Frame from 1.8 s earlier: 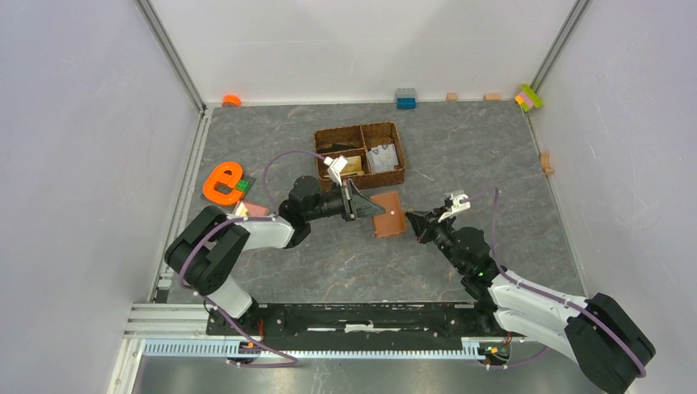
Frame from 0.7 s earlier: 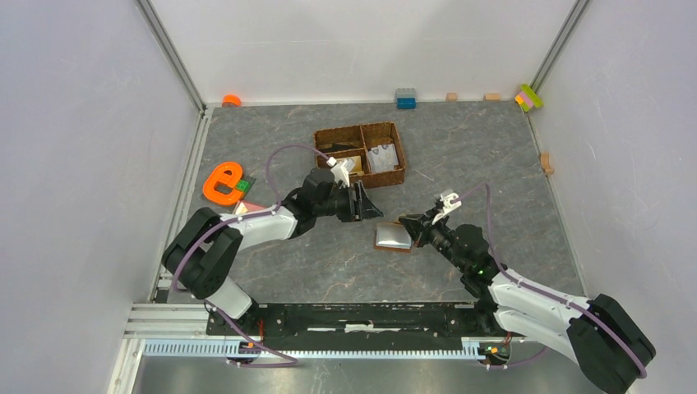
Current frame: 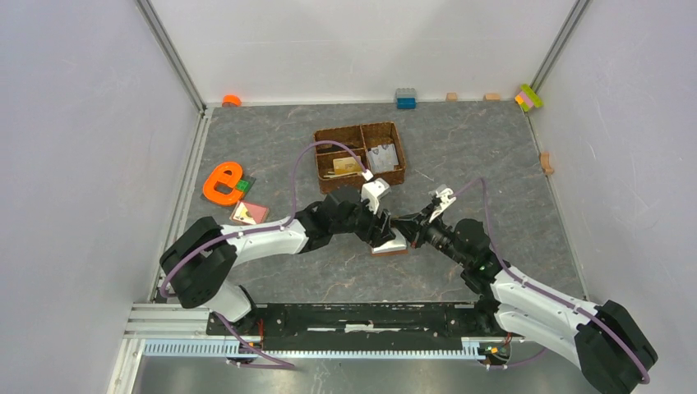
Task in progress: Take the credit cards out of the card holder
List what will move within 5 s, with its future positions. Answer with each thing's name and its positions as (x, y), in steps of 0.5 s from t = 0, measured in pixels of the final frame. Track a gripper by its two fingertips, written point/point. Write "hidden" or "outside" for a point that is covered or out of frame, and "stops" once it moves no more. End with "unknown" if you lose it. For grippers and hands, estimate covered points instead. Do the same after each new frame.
brown leather card holder: (390, 238) (388, 240) (388, 240) (377, 229) (370, 216) (367, 206) (374, 211) (379, 215) (382, 217) (383, 230) (385, 238)
robot's left gripper: (381, 222)/(394, 235) (385, 221)/(392, 227) (387, 223)/(387, 223) (372, 215)/(372, 215) (358, 206)/(358, 206) (351, 197)/(351, 197) (363, 206)/(363, 206) (368, 206)/(368, 206) (382, 202)/(384, 203) (378, 208)/(398, 219) (370, 207)/(395, 221)
robot's right gripper: (392, 219)/(392, 219) (394, 217)/(394, 217) (393, 218)/(404, 210) (397, 217)/(419, 206) (393, 221)/(413, 207) (388, 227)/(405, 215) (385, 228)/(399, 215) (382, 223)/(387, 217) (385, 218)/(388, 216) (386, 228)/(388, 227) (388, 230)/(390, 229)

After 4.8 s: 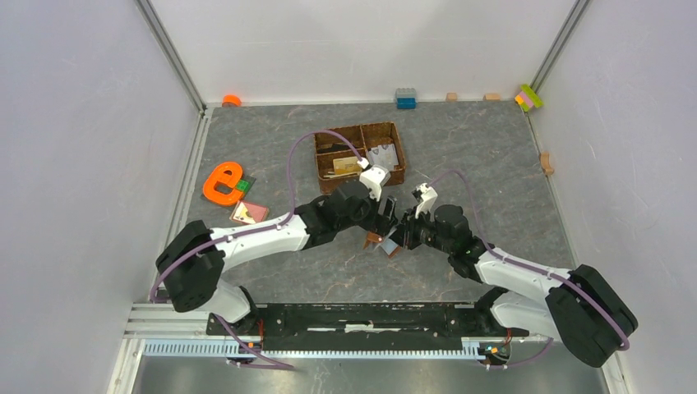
brown leather card holder: (384, 238) (386, 236) (385, 236) (382, 230) (378, 224) stops
robot's left gripper: (374, 208)/(396, 221) (370, 212)/(393, 229) (370, 221)/(387, 235) (371, 222)/(374, 223) (368, 226)/(370, 227) (368, 227)/(370, 227) (369, 228)/(371, 228) (369, 229)/(371, 229) (367, 228)/(372, 229) (357, 227)/(376, 230) (359, 222)/(379, 221)
robot's right gripper: (386, 231)/(388, 230) (387, 228)/(390, 227) (387, 230)/(390, 229) (381, 232)/(394, 227) (379, 233)/(393, 228) (389, 225)/(394, 223) (391, 224)/(393, 223) (379, 223)/(382, 222) (380, 220)/(382, 219) (384, 217)/(384, 217) (386, 219)/(386, 219)

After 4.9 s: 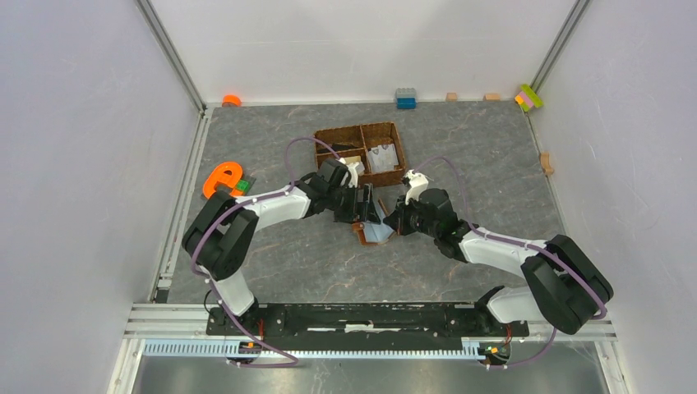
brown leather card holder: (374, 222) (373, 225) (371, 227) (370, 232) (369, 236) (373, 234) (378, 230) stops
robot's left gripper: (359, 222)/(379, 222) (358, 222)/(377, 220) (362, 224)/(370, 223) (363, 224)/(368, 223) (371, 223)/(373, 223) (366, 221)/(371, 220) (353, 210)/(370, 208) (364, 221)/(375, 221) (367, 224)/(367, 224) stops
robot's right gripper: (386, 219)/(386, 219) (383, 222)/(383, 222) (384, 223)/(384, 223) (383, 233)/(390, 230) (374, 235)/(383, 231) (381, 230)/(383, 229) (387, 226)/(388, 226) (386, 227)/(388, 226) (381, 230)/(391, 227) (389, 227)/(392, 226) (387, 229)/(393, 227)

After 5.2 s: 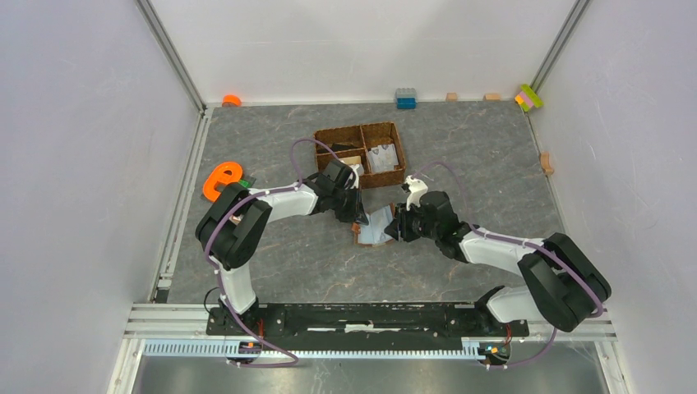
robot's left gripper: (367, 223)/(367, 223) (368, 223)/(368, 223) (367, 225)/(373, 224) (371, 225)/(382, 223) (371, 220)/(386, 218) (373, 222)/(390, 221) (375, 215)/(388, 213) (381, 213)/(382, 212) stops
robot's right gripper: (386, 230)/(392, 227) (380, 230)/(385, 228) (379, 228)/(383, 227) (384, 230)/(386, 229) (387, 228)/(389, 227) (389, 225)/(391, 225) (390, 225)/(392, 224) (389, 225)/(391, 224) (389, 225)/(396, 221) (398, 220)/(400, 218) (393, 222)/(394, 221)

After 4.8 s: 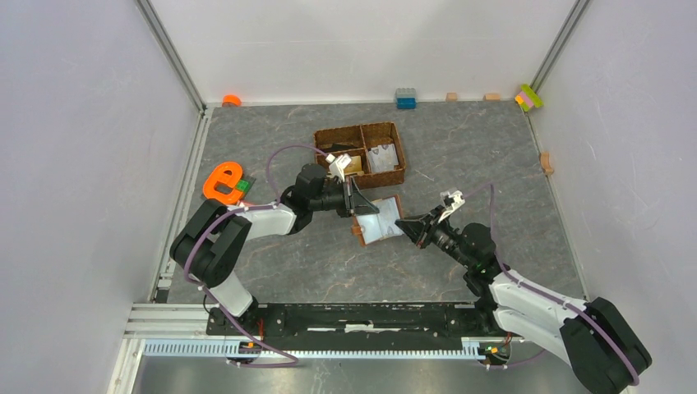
robot's left gripper: (377, 210)/(377, 210) (375, 211)/(375, 211) (373, 208)/(373, 208) (373, 210)/(373, 210) (375, 215)/(375, 215) (372, 219)/(374, 218) (367, 224)/(373, 222) (372, 222)/(372, 222) stops
robot's right gripper: (396, 220)/(397, 220) (392, 222)/(393, 222) (390, 223)/(392, 222) (386, 226)/(386, 225) (386, 230)/(387, 230) (388, 229)/(389, 229) (394, 226)/(395, 226) (395, 224)/(396, 224) (392, 225)/(396, 224) (384, 230)/(391, 228) (387, 227)/(390, 226)

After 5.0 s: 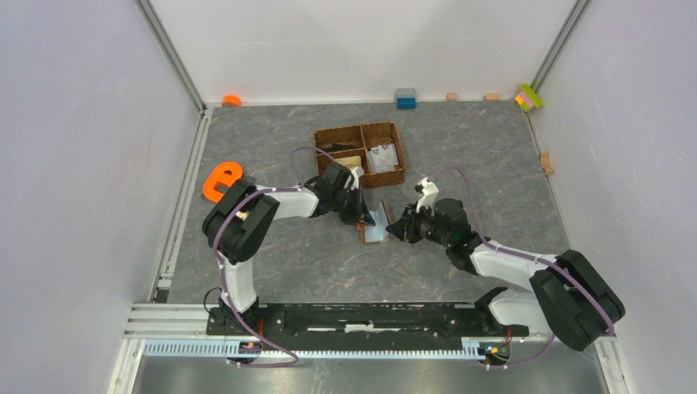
robot's right gripper: (387, 227)/(391, 226) (392, 227)/(396, 226) (391, 227)/(393, 226) (394, 225)/(397, 224) (387, 227)/(388, 226) (384, 228)/(385, 227) (383, 228)/(384, 227) (390, 226)/(392, 225) (398, 225)/(399, 225) (396, 226)/(397, 226) (402, 221)/(408, 220)

